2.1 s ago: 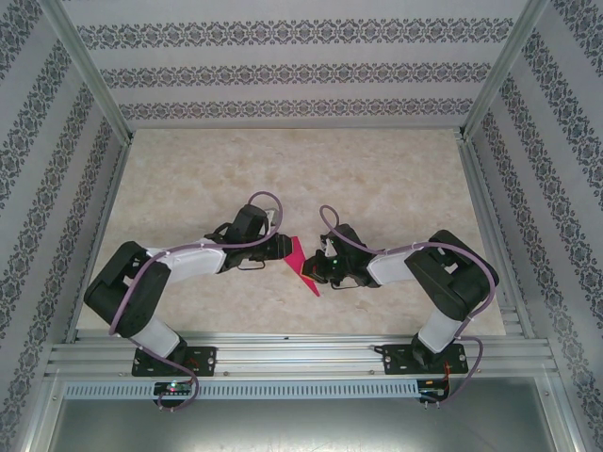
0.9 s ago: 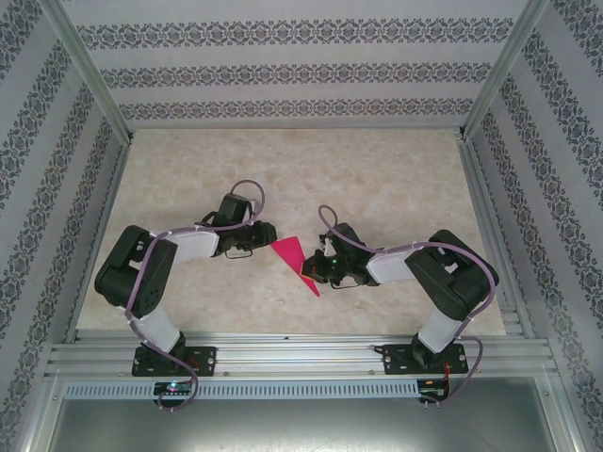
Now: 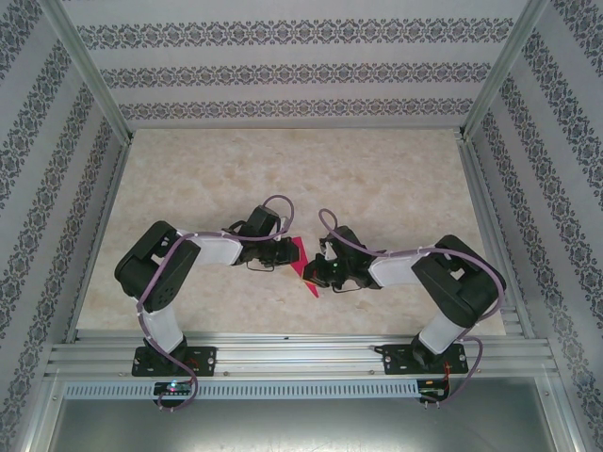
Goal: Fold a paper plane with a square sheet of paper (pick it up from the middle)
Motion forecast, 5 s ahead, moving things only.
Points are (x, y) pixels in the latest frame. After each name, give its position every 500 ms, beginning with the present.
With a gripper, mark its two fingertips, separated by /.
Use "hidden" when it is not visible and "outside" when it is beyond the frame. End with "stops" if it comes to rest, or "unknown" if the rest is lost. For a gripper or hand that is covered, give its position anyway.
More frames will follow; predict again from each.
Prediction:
robot's left gripper: (296, 258)/(299, 258) (296, 257)/(298, 257) (297, 258)/(299, 258) (298, 243)/(307, 242) (281, 235)/(296, 234) (278, 250)/(296, 247) (288, 258)/(313, 253) (287, 266)/(309, 261) (272, 269)/(285, 265) (265, 269)/(275, 265) (262, 266)/(276, 260)
robot's right gripper: (302, 278)/(303, 278) (302, 284)/(302, 284) (314, 299)/(314, 300) (336, 264)/(348, 268) (343, 251)/(361, 263) (336, 244)/(352, 255) (339, 241)/(353, 253) (338, 245)/(353, 258) (327, 249)/(342, 260) (302, 256)/(315, 262) (296, 258)/(311, 264)

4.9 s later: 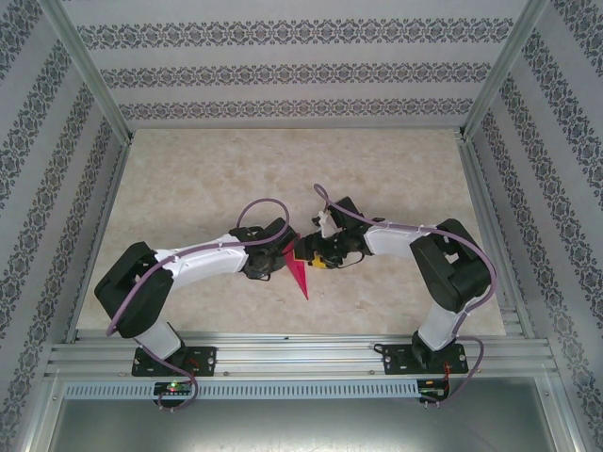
robot's left gripper: (262, 267)/(273, 262) (267, 254)/(289, 243) (257, 266)/(272, 257) (268, 252)/(289, 239) (267, 258)/(278, 252) (263, 262)/(273, 256) stops
robot's right gripper: (295, 258)/(309, 263) (308, 245)/(321, 253) (293, 256)/(308, 262) (307, 247)/(323, 253) (297, 254)/(313, 259) (290, 254)/(305, 259) (287, 258)/(302, 263) (287, 263)/(301, 268) (290, 276)/(304, 276) (291, 273)/(300, 272) (293, 273)/(300, 273)

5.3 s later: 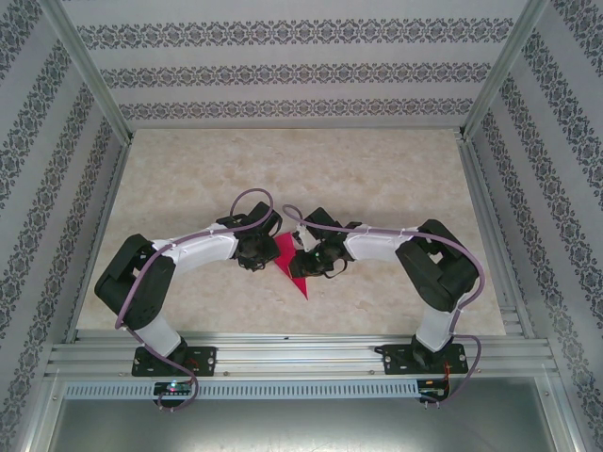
red paper plane: (290, 261) (296, 252) (309, 231) (310, 235) (307, 234) (306, 234) (305, 234) (303, 235) (299, 237) (292, 234) (292, 233)
robot's left gripper: (263, 262)/(273, 256) (264, 255)/(276, 248) (249, 249)/(262, 241) (243, 251)/(256, 243) (242, 252)/(255, 244) (237, 251)/(252, 243) (219, 249)/(238, 241) (208, 250)/(231, 244) (207, 252)/(230, 245) (199, 251)/(220, 241) (203, 250)/(224, 240)
robot's right gripper: (293, 275)/(298, 274) (297, 273)/(297, 273) (312, 243)/(313, 243) (314, 249)/(319, 249) (311, 248)/(319, 248) (309, 245)/(317, 245) (308, 246)/(316, 245) (304, 248)/(312, 247) (299, 249)/(307, 248) (293, 246)/(301, 244) (293, 244)/(302, 243)

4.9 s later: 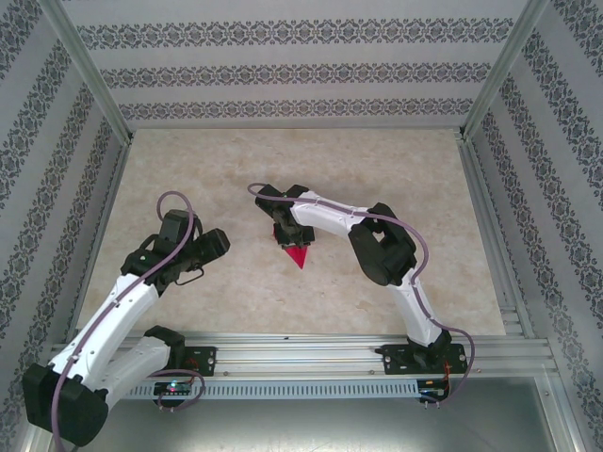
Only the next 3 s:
robot's left gripper: (202, 251)/(223, 241) (206, 246)/(227, 237) (206, 242)/(227, 232) (191, 230)/(222, 218) (148, 216)/(182, 204) (149, 223)/(183, 213) (164, 217)/(197, 211)
robot's right gripper: (293, 244)/(302, 243) (293, 242)/(300, 242) (291, 238)/(303, 238) (334, 192)/(358, 195) (404, 210)/(437, 215) (386, 207)/(416, 207) (400, 209)/(431, 213)

